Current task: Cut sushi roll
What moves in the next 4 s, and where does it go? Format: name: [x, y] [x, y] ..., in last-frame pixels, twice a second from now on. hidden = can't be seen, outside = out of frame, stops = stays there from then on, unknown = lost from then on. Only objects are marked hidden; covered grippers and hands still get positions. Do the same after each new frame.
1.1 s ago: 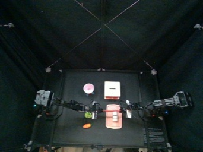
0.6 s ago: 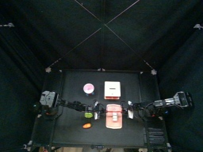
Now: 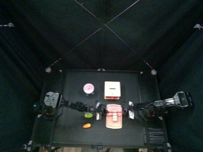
white sushi roll slice: [115, 113] [115, 113] [115, 113] [115, 112] [115, 111] [115, 111] [115, 110] stops

